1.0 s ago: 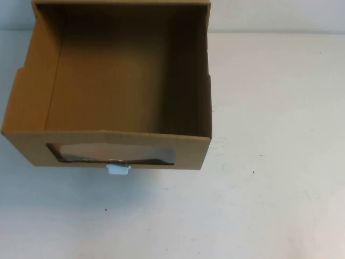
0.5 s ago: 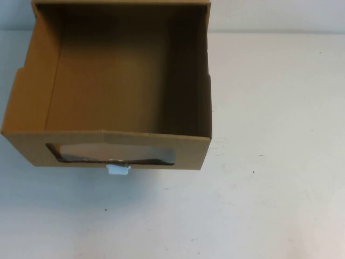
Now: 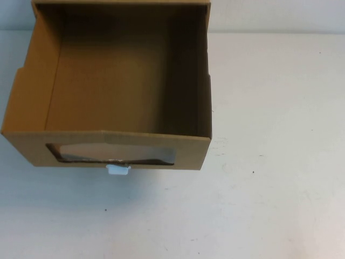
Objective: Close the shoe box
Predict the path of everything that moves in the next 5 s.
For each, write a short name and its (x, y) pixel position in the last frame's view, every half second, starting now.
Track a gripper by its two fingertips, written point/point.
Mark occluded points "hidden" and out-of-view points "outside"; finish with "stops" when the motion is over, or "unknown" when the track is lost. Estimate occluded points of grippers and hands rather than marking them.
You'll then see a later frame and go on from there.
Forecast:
brown cardboard shoe box drawer: (112, 88) (112, 88) (112, 88) (112, 88) (112, 88) (112, 88) (112, 88) (112, 88) (113, 86) (118, 75) (121, 63)
right gripper: outside outside outside outside outside outside outside (214, 200)/(219, 214) (139, 184)/(143, 198) (113, 131)/(117, 143) (106, 95)/(109, 106)

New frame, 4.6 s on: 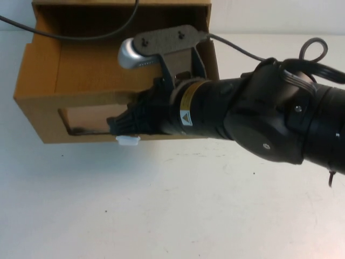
brown cardboard shoe box drawer: (119, 73) (121, 61) (124, 48) (123, 41) (121, 37) (120, 35) stops
right gripper: (108, 121)/(112, 132) (105, 89)/(108, 99) (103, 56)/(104, 67) (94, 42)/(96, 51) (82, 40)/(83, 48) outside outside outside (328, 214)/(318, 227) (326, 222)/(318, 234) outside

